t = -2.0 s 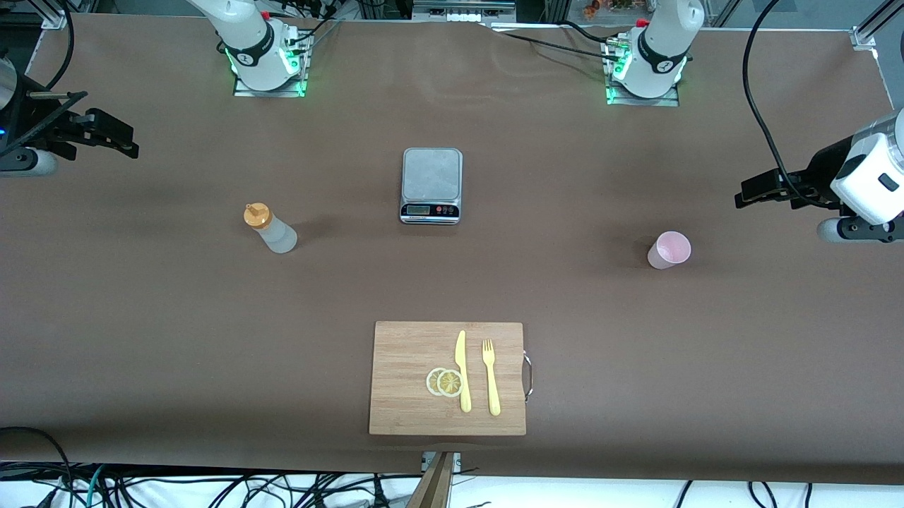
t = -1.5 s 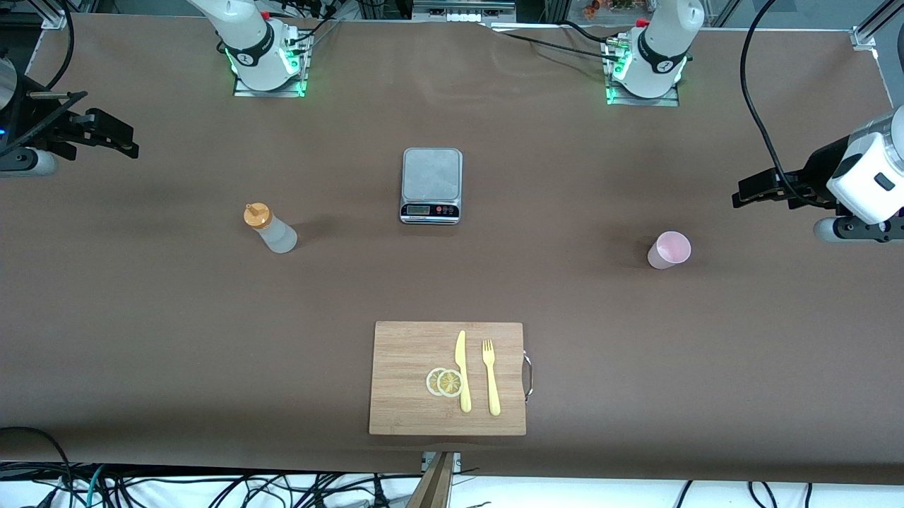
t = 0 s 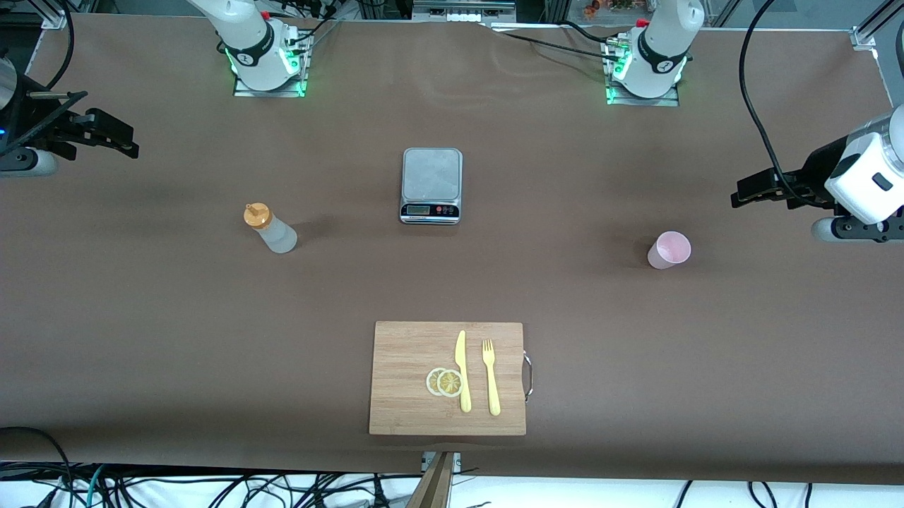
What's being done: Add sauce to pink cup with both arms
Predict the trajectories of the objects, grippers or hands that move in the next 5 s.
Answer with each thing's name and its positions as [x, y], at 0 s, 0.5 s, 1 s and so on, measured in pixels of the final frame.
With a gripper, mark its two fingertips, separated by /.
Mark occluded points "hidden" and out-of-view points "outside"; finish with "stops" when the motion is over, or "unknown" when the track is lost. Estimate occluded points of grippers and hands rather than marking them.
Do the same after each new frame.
robot's left gripper: [735, 201]/[785, 202] [736, 201]/[786, 202] [736, 208]/[785, 208] [705, 243]/[751, 242] [681, 254]/[722, 260] [675, 251]/[713, 255] [671, 248]/[708, 252] [669, 248]/[705, 252] [668, 242]/[704, 246] [669, 242]/[702, 247] [678, 244]/[687, 246]

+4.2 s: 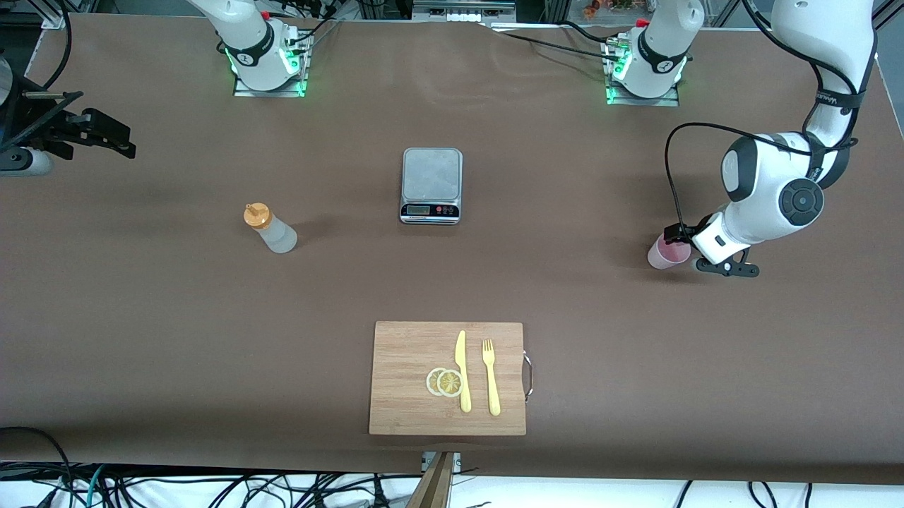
pink cup: [670, 250] [669, 249] [664, 246] [646, 253] [567, 228] [489, 196] hidden hidden hidden hidden [428, 168]
robot's left gripper: [668, 240]/[703, 245] [672, 243]/[696, 247] [682, 246]/[683, 246] [667, 254]/[668, 255] [584, 231]/[585, 231] [503, 191]/[504, 191] [462, 171]/[464, 172] [447, 167]/[448, 168] [434, 169]/[451, 173] [450, 163]/[494, 170] [579, 181]/[629, 180]
robot's right gripper: [72, 154]/[130, 152] [72, 154]/[130, 152] [72, 154]/[130, 152] [71, 154]/[129, 152] [72, 155]/[129, 154] [69, 156]/[126, 155] [68, 157]/[126, 154] [70, 163]/[127, 152] [83, 162]/[136, 140] [129, 185]/[157, 144] [162, 219]/[167, 174]

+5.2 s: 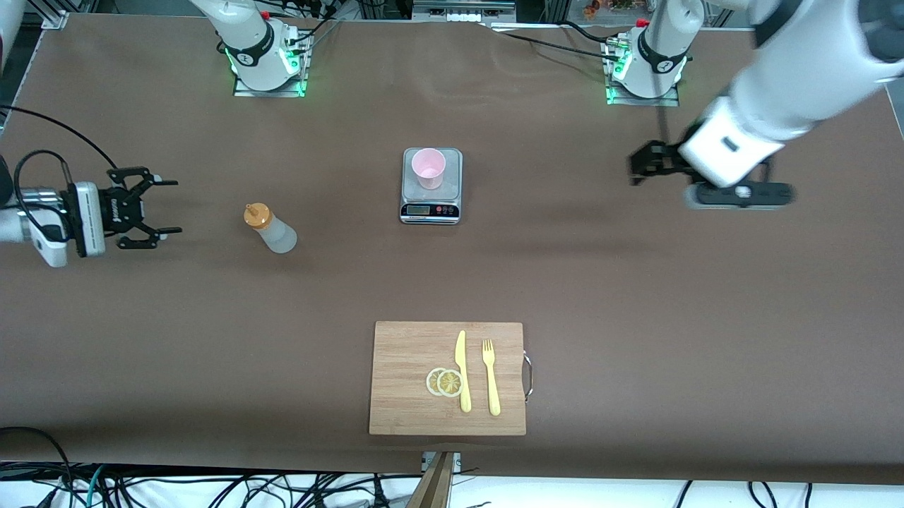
robot's left gripper: [636, 179]/[689, 181] [733, 187]/[786, 191] [738, 184]/[789, 189] [732, 183]/[784, 189] [724, 185]/[775, 192] stops
robot's right gripper: [180, 227]/[177, 184] [216, 234]/[206, 194] [230, 240]/[220, 201] [232, 246]/[222, 206] [221, 249]/[212, 208] [214, 246]/[204, 204] [211, 232]/[200, 194] [234, 242]/[226, 207] [258, 249]/[250, 213] [281, 243]/[271, 208] [287, 239]/[278, 208]

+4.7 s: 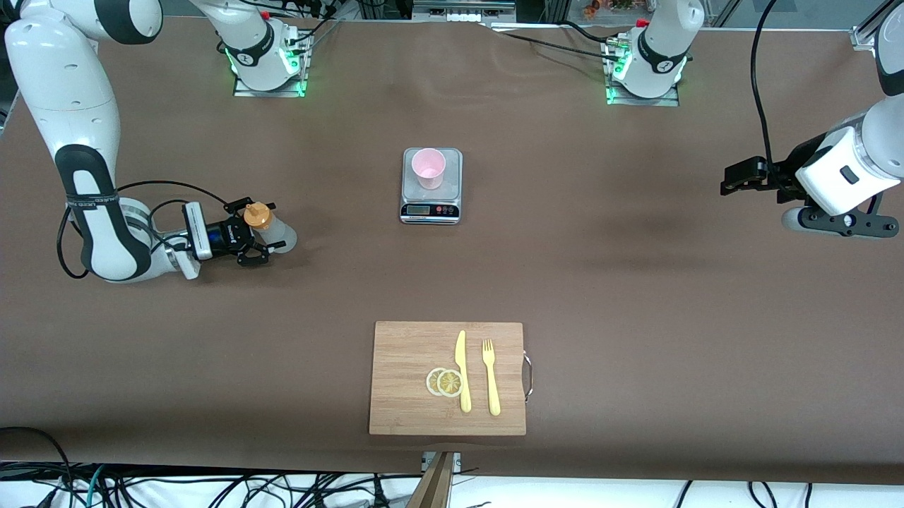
sauce bottle with orange cap: [271, 230] [276, 232] [281, 233] [295, 233] [336, 208] [358, 188] [372, 173] [366, 172] [357, 175] stops
robot's right gripper: [285, 241]/[275, 207] [288, 233]/[283, 213] [301, 230]/[298, 221] [322, 238]/[321, 229] [352, 218]/[351, 209] [374, 196]/[374, 187] [391, 181]/[391, 173] [386, 181]/[385, 173] [376, 182]/[374, 174] stops

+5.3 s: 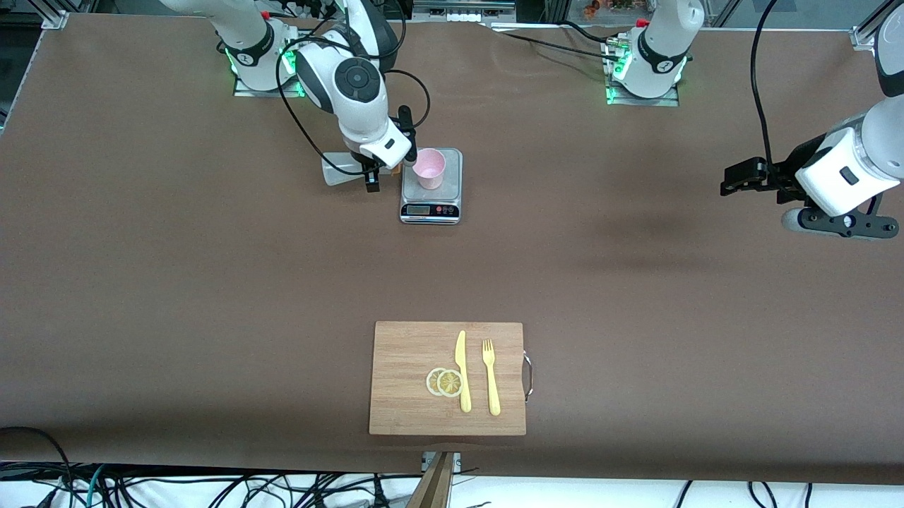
sauce bottle with orange cap: [362, 167] [364, 165] [366, 160] [366, 156] [368, 154] [370, 153] [373, 151] [367, 155] [366, 170] [332, 189] [295, 198]
robot's right gripper: [371, 178]/[370, 171] [373, 177]/[372, 169] [372, 172]/[371, 164] [369, 169]/[368, 161] [370, 170]/[370, 162] [372, 168]/[371, 160] [373, 166]/[373, 158] [372, 170]/[372, 163] [381, 184]/[382, 175] [351, 207]/[351, 198] [317, 213]/[316, 204]

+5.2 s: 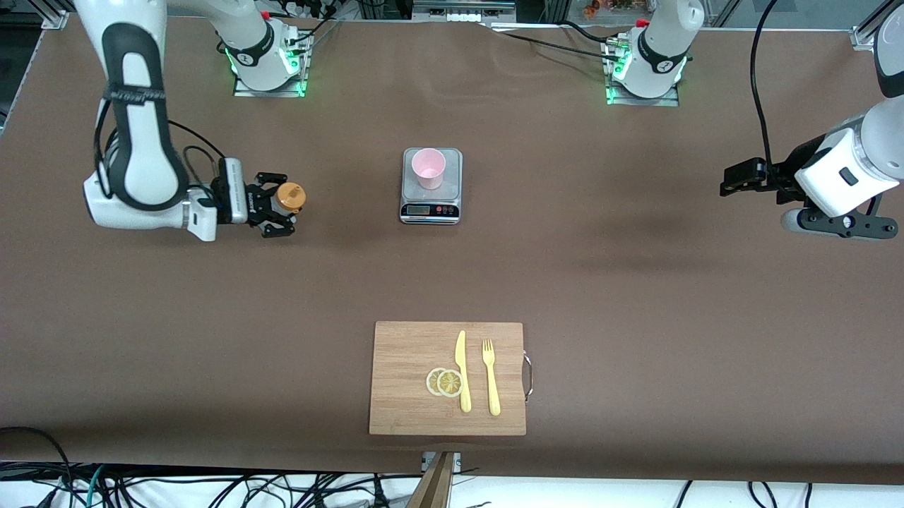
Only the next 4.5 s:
sauce bottle with orange cap: [282, 199] [288, 210] [293, 220] [298, 228] stops
robot's right gripper: [307, 209]/[305, 201] [283, 191]/[281, 183] [296, 203]/[294, 192] [319, 233]/[315, 210] [293, 237]/[285, 202] [240, 230]/[229, 195] [205, 235]/[194, 191] [180, 215]/[186, 166] [148, 191]/[176, 147] [94, 216]/[146, 185]

